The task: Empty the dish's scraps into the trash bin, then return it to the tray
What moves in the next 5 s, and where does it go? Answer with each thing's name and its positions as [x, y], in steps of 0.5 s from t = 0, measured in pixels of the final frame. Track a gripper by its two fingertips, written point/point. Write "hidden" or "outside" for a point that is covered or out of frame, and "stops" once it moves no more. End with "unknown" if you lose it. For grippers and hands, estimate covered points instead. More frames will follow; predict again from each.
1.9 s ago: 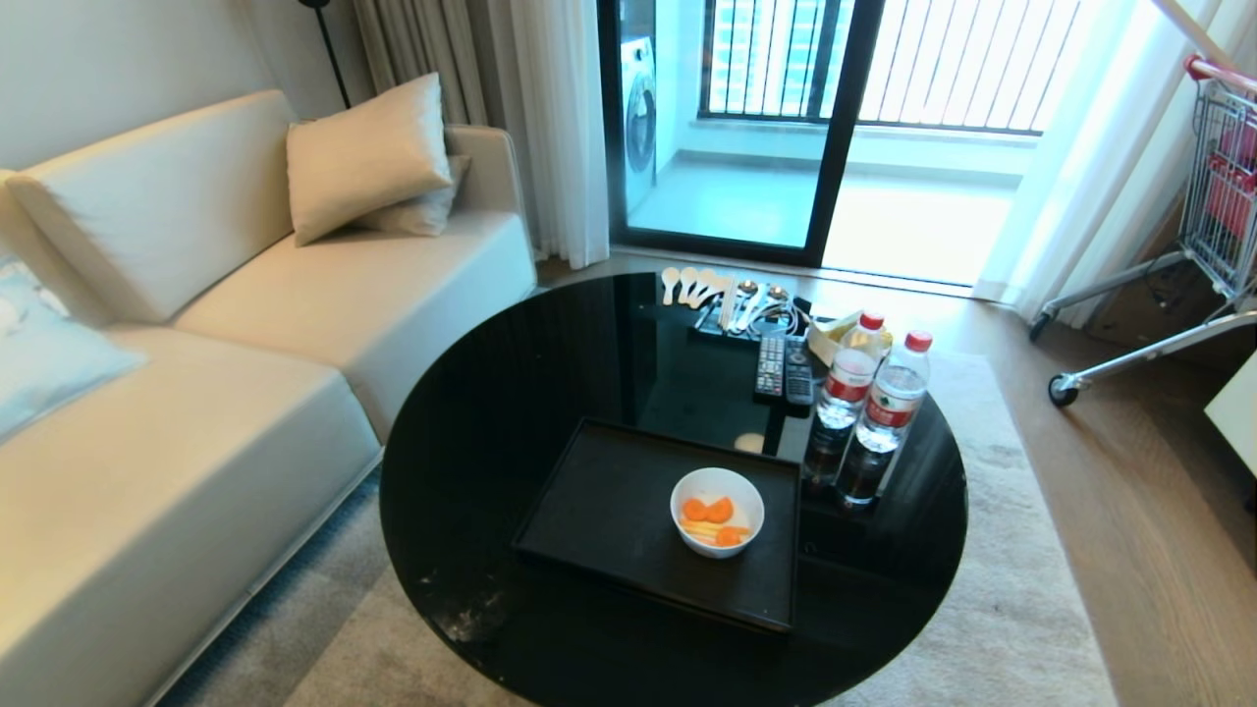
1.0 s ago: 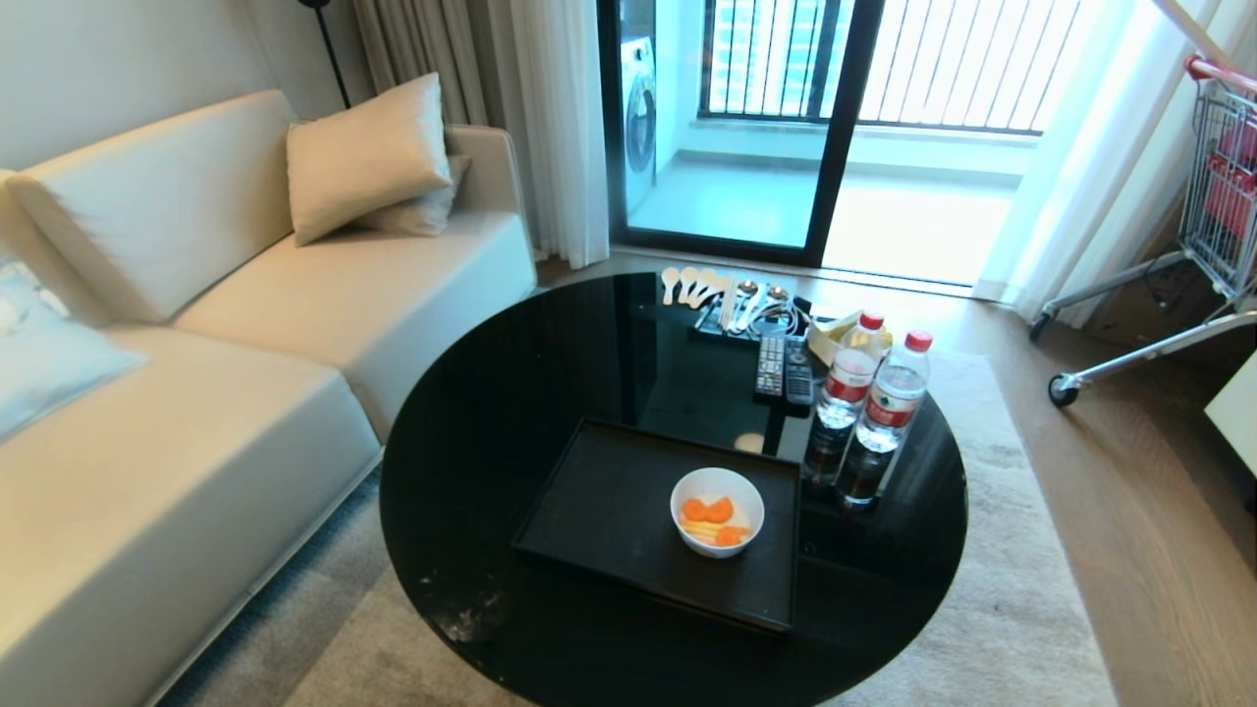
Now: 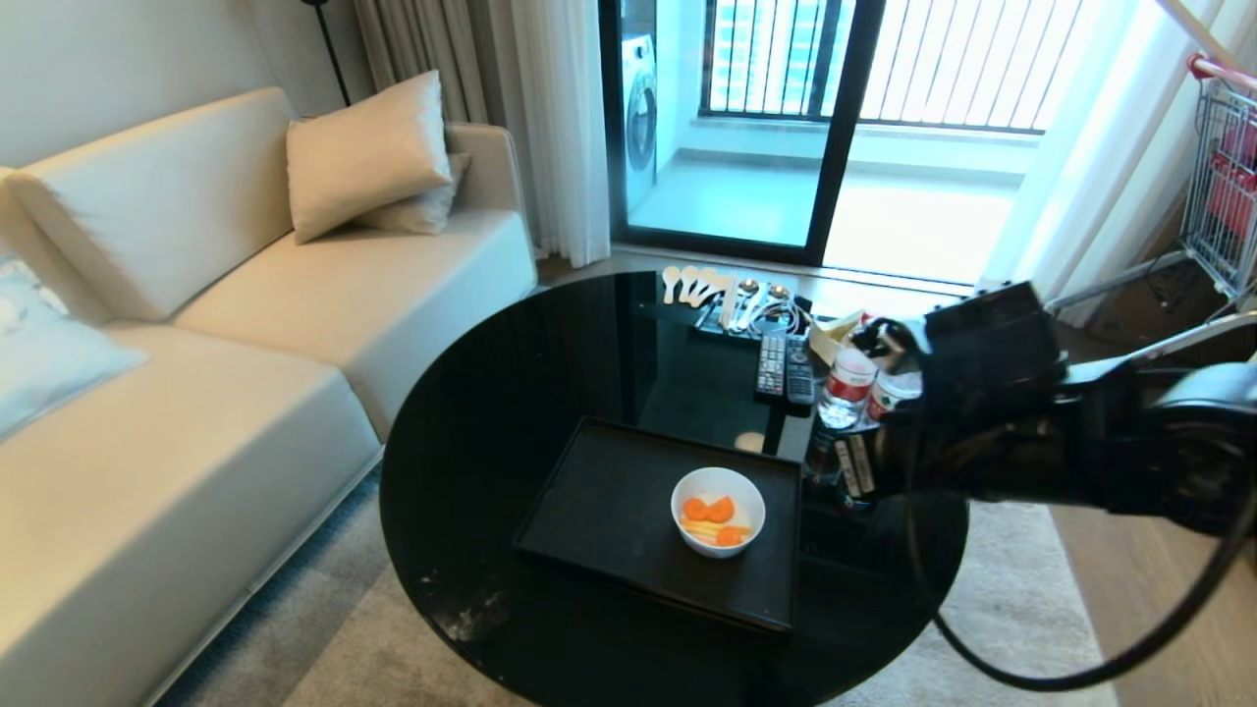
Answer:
white bowl: [717, 513] [717, 513] [717, 513] [717, 513] [717, 513] [717, 512] [719, 505] [721, 501] [732, 503] [779, 507] [876, 512]
carrot slices and fries scraps: [713, 520] [713, 520] [713, 520] [713, 520] [713, 520] [713, 520] [714, 514] [716, 511] [726, 511] [774, 513] [869, 520]
robot's right gripper: [832, 453]/[833, 452] [760, 482]/[789, 483] [734, 497]/[795, 498] [723, 510]/[795, 509] [719, 516]/[793, 513] [720, 507]/[794, 506] [745, 503]/[779, 503] [762, 514]/[764, 514] [772, 516]/[774, 516] [803, 496]/[805, 497] [871, 491]/[874, 492]

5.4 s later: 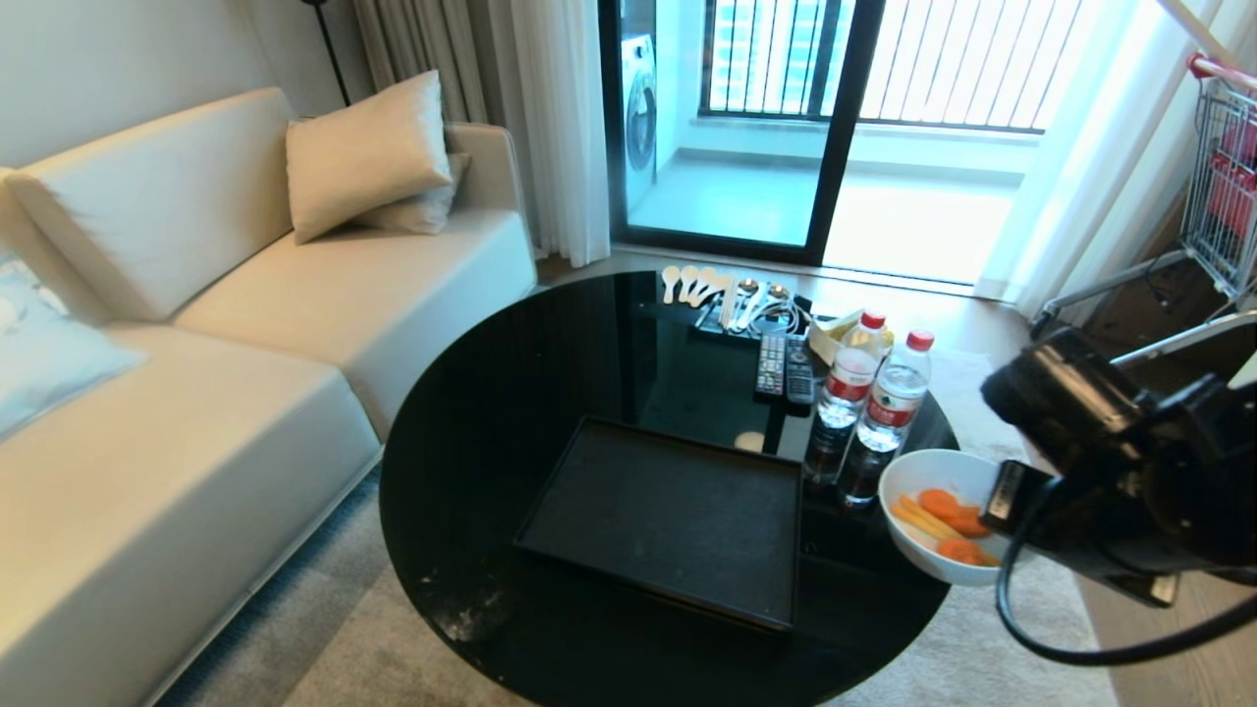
white bowl: [955, 517] [1154, 634] [1199, 687] [1208, 699] stops
carrot slices and fries scraps: [945, 526] [1140, 647] [1172, 694] [1174, 703] stops
robot's right gripper: [1019, 535]/[1022, 537] [1238, 677]/[1242, 679] outside outside outside stops

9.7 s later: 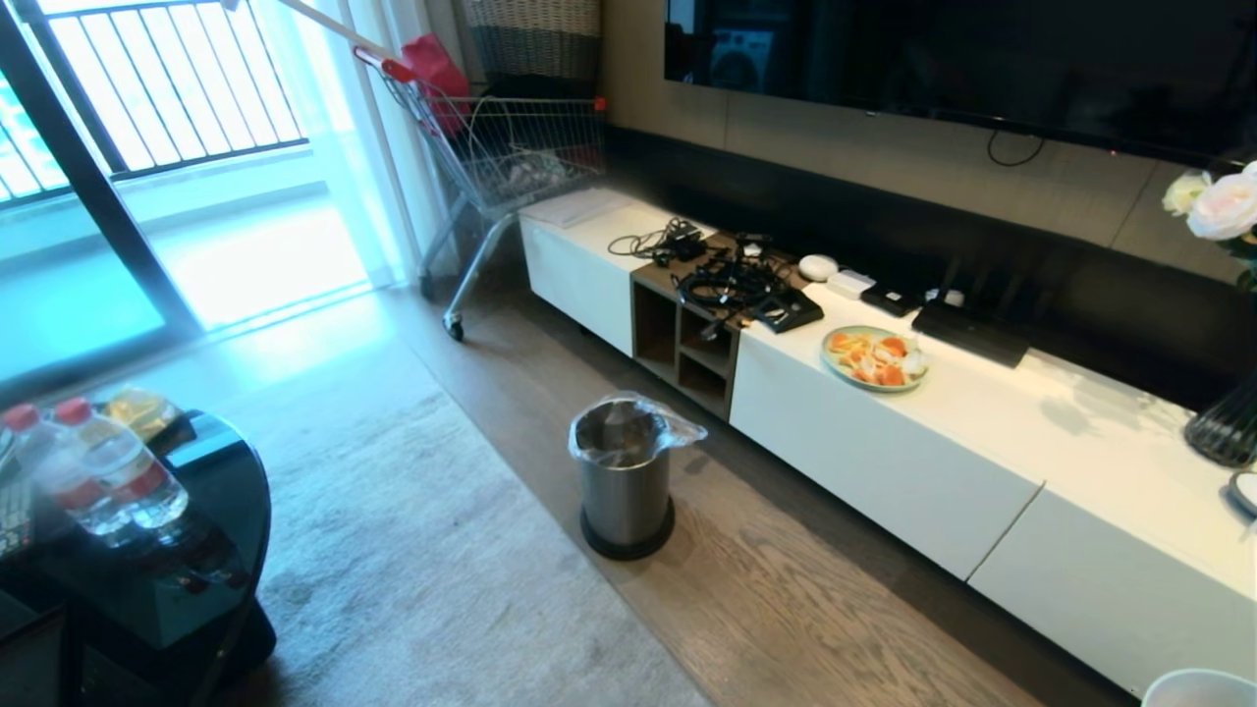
white bowl: [1220, 705] [1220, 705] [1220, 705] [1221, 705] [1221, 705] [1207, 697] [1175, 669] [1138, 632] [1091, 593] [1040, 543] [1001, 498]
carrot slices and fries scraps: hidden hidden hidden hidden hidden hidden [1155, 681] [1117, 642] [1069, 600] [1015, 547] [976, 507]
robot's right gripper: outside outside outside outside outside outside [1253, 701]/outside [1203, 645]/[1207, 647] [1146, 597]/[1149, 598] [1088, 544]/[1091, 545] [1050, 500]/[1053, 501]

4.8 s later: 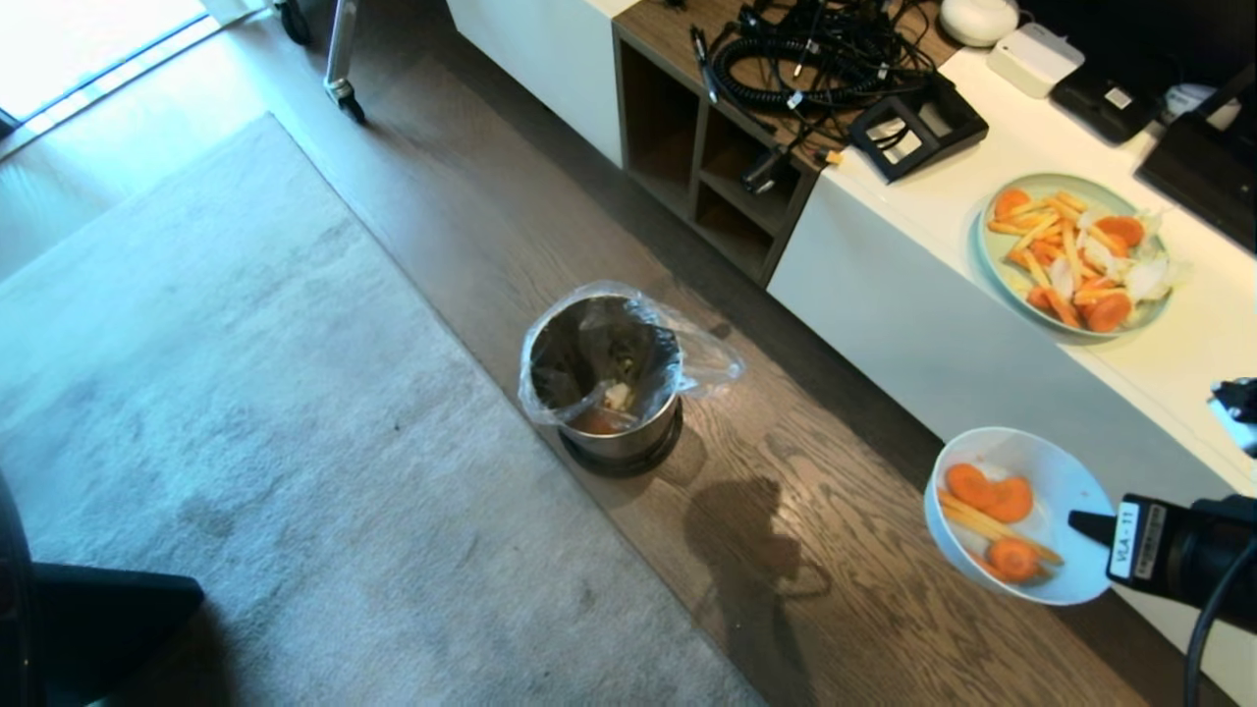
white bowl: [1021, 517] [971, 471] [926, 430] [877, 357] [805, 265] [716, 225] [672, 210] [658, 232] [644, 253] [617, 258] [599, 260]
carrot slices and fries scraps: [996, 524] [947, 480] [903, 441] [858, 371] [792, 283] [706, 243] [664, 228] [652, 244] [640, 259] [615, 257] [599, 257]
robot's right gripper: [1068, 519]/[1072, 520] [1011, 476]/[1014, 476] [972, 440]/[975, 440] [931, 372]/[934, 372] [855, 260]/[858, 260] [763, 216]/[765, 216] [722, 200]/[725, 200] [706, 206]/[709, 205] [692, 216]/[694, 214] [662, 213]/[664, 211] [637, 214]/[639, 211]

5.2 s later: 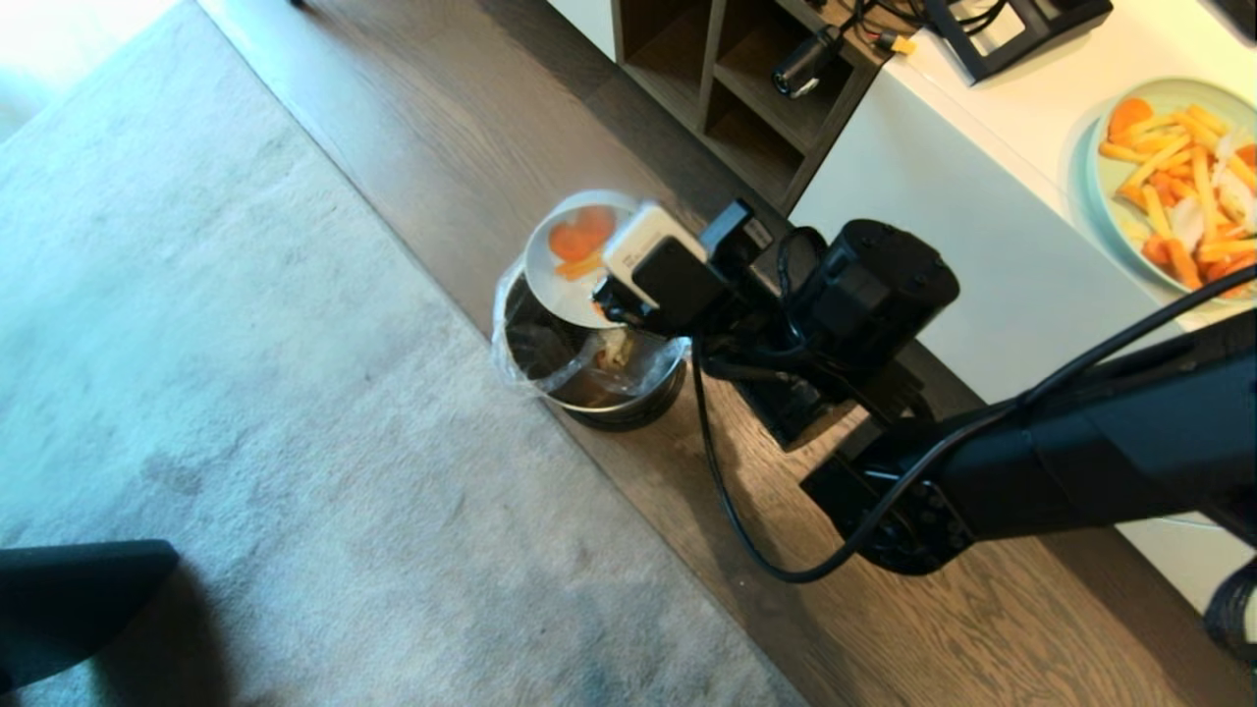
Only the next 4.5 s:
white bowl: [593, 259] [589, 245] [575, 261] [568, 274] [570, 277] [571, 280] [570, 255] [567, 217] [559, 201] [549, 195]
carrot slices and fries scraps: [593, 255] [589, 247] [576, 265] [570, 279] [571, 284] [571, 289] [574, 267] [576, 232] [585, 248] [596, 289]
robot's right gripper: [631, 209]/[634, 207] [639, 189]/[641, 187] [600, 214]/[601, 212] [608, 225]/[610, 222] [606, 225]/[607, 222] [583, 238]/[584, 235] [596, 229]/[597, 226] [600, 163]/[602, 160] [567, 142]/[569, 138] [563, 132]/[565, 128]

